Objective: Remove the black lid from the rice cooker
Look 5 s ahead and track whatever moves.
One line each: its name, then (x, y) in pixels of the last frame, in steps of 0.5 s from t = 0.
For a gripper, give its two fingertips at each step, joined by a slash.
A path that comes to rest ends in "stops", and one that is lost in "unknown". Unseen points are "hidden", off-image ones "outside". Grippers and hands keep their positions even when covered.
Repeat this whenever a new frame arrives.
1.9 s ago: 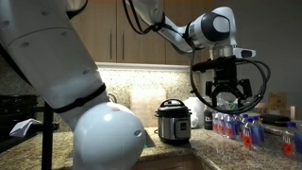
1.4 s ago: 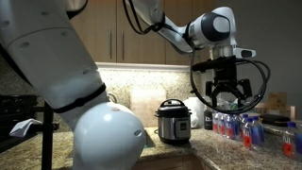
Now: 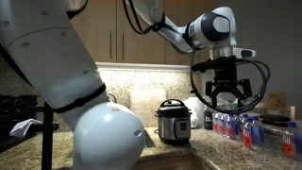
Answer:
gripper: (240, 111)/(216, 108) (240, 111)/(216, 108) (236, 111)/(213, 108) (189, 105)/(176, 101) (180, 93)/(171, 87) (180, 94)/(172, 88) (180, 93)/(172, 87) (175, 99)/(169, 92) (168, 101)/(163, 93) (167, 102)/(162, 94) (172, 104)/(166, 96)

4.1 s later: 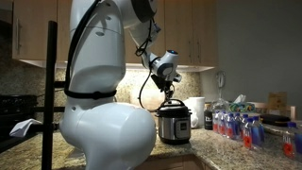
black cooker lid: (173, 109) (173, 109) (173, 109) (173, 109) (172, 109) (169, 110) (167, 109) (168, 106) (171, 102) (174, 99) (180, 98)
gripper: (167, 100)/(162, 93) (168, 103)/(163, 96) (172, 103)/(166, 95) (172, 105)/(165, 98) (172, 104)/(168, 100) (168, 103)/(167, 102) (165, 103)/(164, 102) (162, 101)/(162, 101) (165, 95)/(164, 94) (168, 93)/(167, 92) (174, 91)/(174, 91)

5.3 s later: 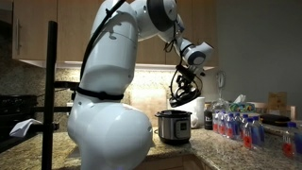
black cooker lid: (185, 97) (214, 101) (224, 115) (233, 129) (247, 144) (256, 154) (259, 159) stops
gripper: (179, 91)/(179, 90) (206, 92)/(206, 91) (222, 103)/(221, 102) (226, 117)/(226, 116) (241, 131)/(240, 130) (250, 141)/(250, 139) (253, 146)/(252, 144) (253, 147)/(252, 143) (257, 151)/(252, 137) (264, 146)/(256, 126) (270, 123)/(251, 107)

